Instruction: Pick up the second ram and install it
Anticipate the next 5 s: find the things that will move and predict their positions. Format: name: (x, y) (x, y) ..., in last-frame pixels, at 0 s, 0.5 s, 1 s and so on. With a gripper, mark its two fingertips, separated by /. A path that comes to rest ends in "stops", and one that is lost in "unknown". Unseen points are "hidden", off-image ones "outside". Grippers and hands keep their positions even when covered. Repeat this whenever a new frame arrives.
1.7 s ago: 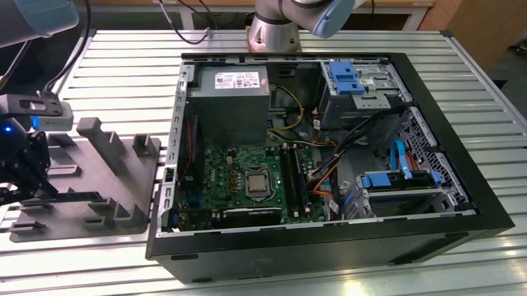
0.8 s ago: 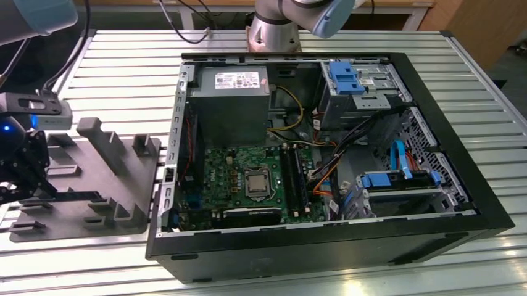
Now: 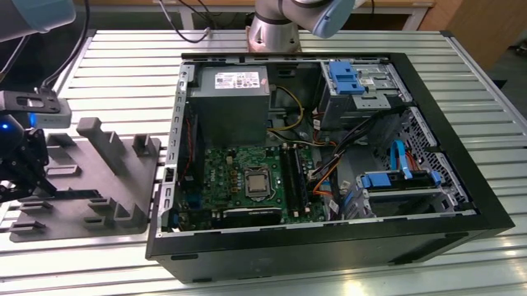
RAM stick: (57, 196) (56, 195) (56, 194) (56, 194) (56, 193) (55, 192) (54, 192) (54, 190) (52, 189) stops
gripper: (50, 197)/(50, 198) (49, 196)/(49, 197) (49, 195)/(48, 196) (48, 195)/(48, 196) (48, 195)/(48, 196) (47, 194)/(47, 195) (47, 193)/(46, 194) (45, 192)/(45, 193) (43, 190)/(43, 191) stops

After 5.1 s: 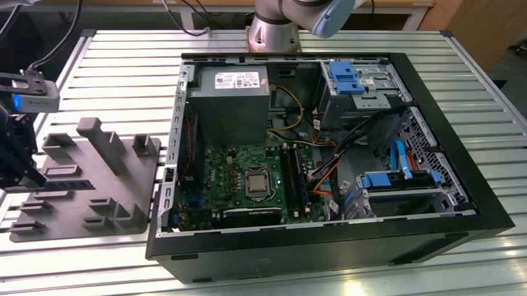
RAM stick: (49, 186) (48, 184) (47, 183) (45, 182) (44, 181) (42, 179) (40, 178) (39, 176) (37, 175) (35, 173) (32, 171)
gripper: (40, 188)/(39, 189) (37, 186)/(37, 187) (36, 185)/(35, 186) (34, 184)/(34, 185) (33, 183)/(32, 184) (31, 182)/(30, 183) (29, 180)/(28, 181) (27, 179)/(26, 180) (24, 177)/(23, 178) (20, 174)/(20, 176) (18, 172)/(17, 174)

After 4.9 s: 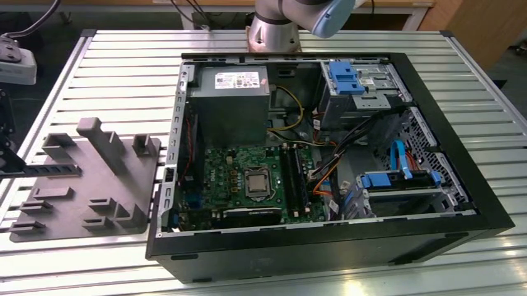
RAM stick: (33, 171) (30, 169) (28, 167) (26, 165) (23, 163) (21, 161) (19, 160) (17, 158) (15, 157) stops
gripper: (18, 173)/(17, 174) (15, 171)/(15, 172) (12, 169)/(12, 170) (9, 166)/(8, 168) (7, 165)/(6, 166) (4, 163)/(4, 164) (2, 162)/(1, 163) outside outside outside outside

